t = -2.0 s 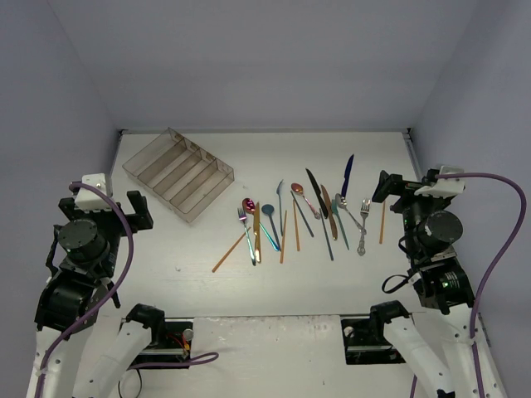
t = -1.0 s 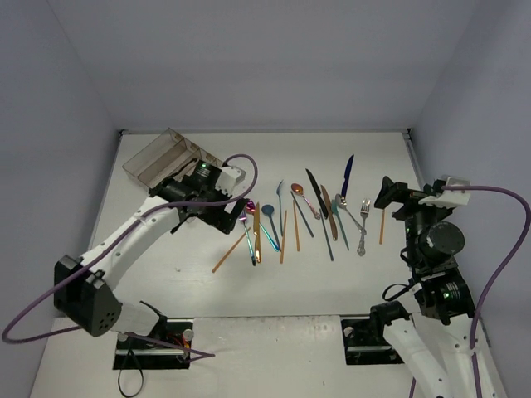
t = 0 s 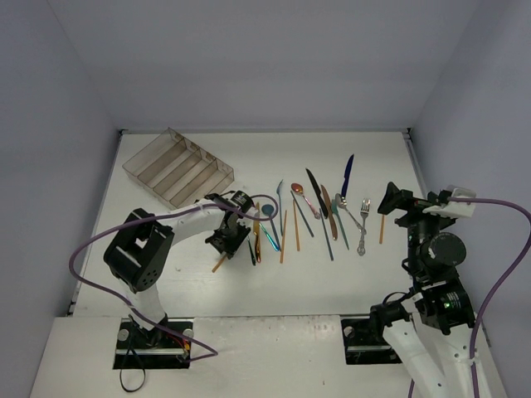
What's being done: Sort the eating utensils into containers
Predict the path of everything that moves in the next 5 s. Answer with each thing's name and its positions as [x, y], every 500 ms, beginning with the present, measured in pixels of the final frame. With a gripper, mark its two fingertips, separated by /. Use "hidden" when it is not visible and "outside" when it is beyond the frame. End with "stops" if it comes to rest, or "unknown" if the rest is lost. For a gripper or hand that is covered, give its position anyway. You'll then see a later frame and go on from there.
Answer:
orange chopstick: [231, 250] [230, 250] [222, 242] [212, 230] hidden hidden hidden [162, 165] stops
robot's left gripper: [224, 253]/[229, 256] [228, 256]/[228, 256] [213, 259]/[213, 259] [190, 194]/[190, 194] [152, 156]/[152, 156] [145, 154]/[145, 154] [144, 156]/[149, 159] [140, 128]/[160, 133] [243, 194]/[264, 201] [232, 205]/[254, 210] [231, 212]/[252, 217]
robot's right gripper: [390, 182]/[426, 190] [393, 184]/[428, 193] [392, 184]/[428, 193] [391, 184]/[426, 193] [379, 184]/[413, 190] [363, 185]/[396, 190] [361, 186]/[394, 191] [356, 188]/[388, 192] [356, 187]/[387, 192] [335, 213]/[360, 219] [320, 237]/[334, 239]

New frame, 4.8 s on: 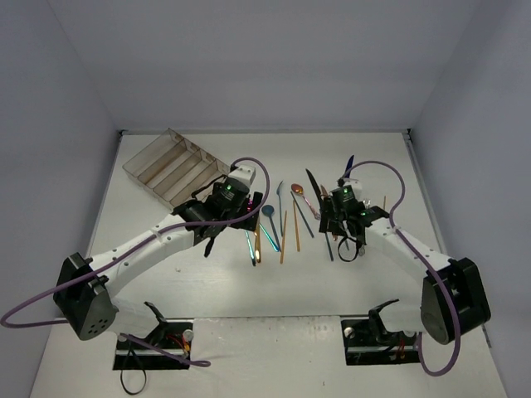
blue chopstick: [326, 235] [326, 235] [323, 231] [317, 193] [302, 183] [296, 181] [295, 178] [293, 178] [290, 179] [276, 177] hidden
robot's left gripper: [231, 210]/[252, 216] [232, 212]/[253, 218] [234, 213]/[255, 219] [263, 206]/[281, 212] [286, 192]/[300, 198] [288, 193]/[299, 198] [272, 194]/[285, 201] [280, 205]/[292, 211] [287, 204]/[290, 205] [272, 201]/[272, 201] [189, 174]/[189, 174]
robot's right gripper: [326, 227]/[342, 230] [323, 242]/[332, 243] [326, 241]/[326, 241] [316, 196]/[316, 196] [298, 191]/[298, 191] [295, 193]/[295, 193] [293, 190]/[293, 190] [291, 190]/[291, 190] [288, 191]/[288, 191] [284, 189]/[297, 192] [310, 195]/[326, 197]

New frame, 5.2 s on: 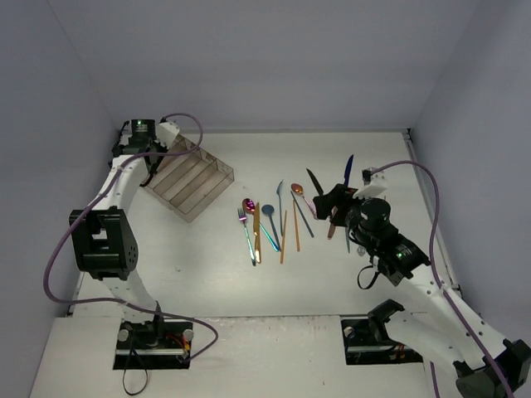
orange chopstick: [382, 220] hidden hidden [382, 220] [382, 220] [384, 218] [384, 211] [358, 177] [310, 187] [302, 186] [301, 187]
robot's left gripper: [150, 164]/[150, 164] [139, 163]/[140, 163] [136, 159]/[146, 166] [142, 118]/[166, 122] [187, 183]/[212, 189] [190, 191]/[215, 199] [196, 195]/[220, 203] [244, 189]/[264, 199] [279, 199]/[298, 208] [289, 199]/[305, 207] [298, 206]/[302, 208]
robot's right gripper: [316, 198]/[333, 201] [317, 203]/[333, 205] [324, 200]/[341, 204] [369, 204]/[383, 214] [380, 216]/[389, 225] [379, 220]/[385, 225] [386, 218]/[386, 218] [350, 181]/[350, 181] [309, 186]/[309, 186] [302, 187]/[302, 187] [302, 188]/[302, 188]

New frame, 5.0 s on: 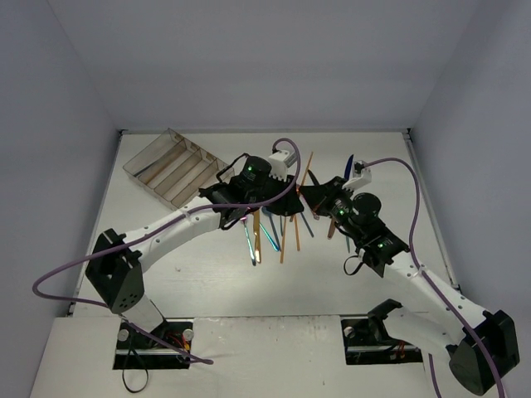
orange chopstick: [301, 187] [256, 172] hidden hidden [154, 157] hidden hidden [154, 157] stops
blue chopstick: [302, 214] [302, 214] [302, 214] [302, 214] [302, 214] [302, 214] [302, 214] [302, 214] [305, 206] [301, 195] [292, 185]
copper spoon: [304, 200] [304, 200] [304, 200] [304, 200] [304, 200] [304, 200] [304, 200] [307, 198] [315, 198] [320, 198] hidden
robot's left gripper: [298, 206]/[302, 208] [269, 196]/[269, 197] [169, 148]/[169, 148] [145, 155]/[145, 155] [142, 159]/[148, 163] [149, 125]/[166, 127] [173, 180]/[196, 181] [180, 194]/[203, 195] [203, 200]/[225, 204] [252, 201]/[271, 206] [281, 195]/[297, 201]
robot's right gripper: [302, 188]/[302, 188] [300, 190]/[309, 193] [310, 198]/[321, 200] [316, 203]/[327, 205] [314, 205]/[325, 208] [311, 210]/[322, 211] [307, 220]/[316, 220] [302, 217]/[307, 217] [308, 216]/[308, 216] [300, 188]/[300, 188] [293, 187]/[293, 187]

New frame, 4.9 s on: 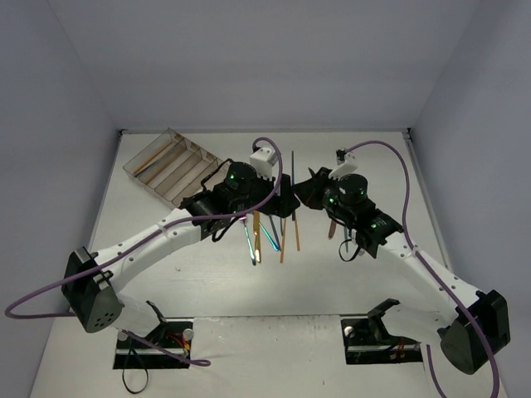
blue chopstick: [293, 186] [287, 183] [280, 182] hidden [151, 162] stops
robot's left gripper: [278, 195]/[297, 202] [289, 199]/[290, 200] [261, 192]/[262, 192] [164, 158]/[164, 158] [140, 161]/[140, 161] [139, 156]/[147, 161] [173, 143]/[193, 146] [236, 198]/[260, 202] [256, 221]/[272, 222] [280, 238]/[289, 239] [284, 243]/[288, 244]
robot's right gripper: [294, 188]/[294, 188] [290, 187]/[290, 187] [289, 192]/[296, 193] [297, 200]/[306, 199] [295, 208]/[303, 207] [294, 211]/[302, 210] [305, 206]/[316, 206] [315, 201]/[333, 203] [319, 206]/[337, 208] [323, 211]/[342, 214] [324, 213]/[343, 215]

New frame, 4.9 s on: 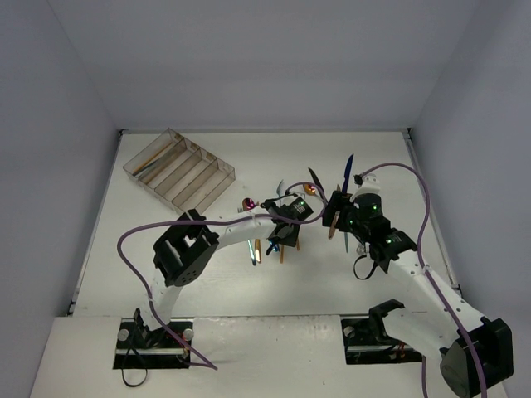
orange chopstick: [284, 237] [287, 236] [271, 202] hidden [162, 149] stops
robot's left gripper: [283, 242]/[289, 244] [286, 244]/[286, 244] [271, 207]/[271, 207] [169, 142]/[169, 142] [148, 155]/[148, 155] [143, 153]/[154, 158] [228, 147]/[244, 152] [284, 213]/[299, 219] [295, 230]/[305, 234] [299, 232]/[299, 232] [240, 163]/[240, 163]
robot's right gripper: [324, 212]/[343, 215] [325, 213]/[343, 215] [327, 210]/[345, 213] [325, 212]/[344, 215] [321, 219]/[339, 221] [320, 219]/[338, 221] [330, 209]/[349, 212] [351, 210]/[370, 216] [356, 214]/[375, 221] [356, 214]/[376, 222] [350, 219]/[370, 226]

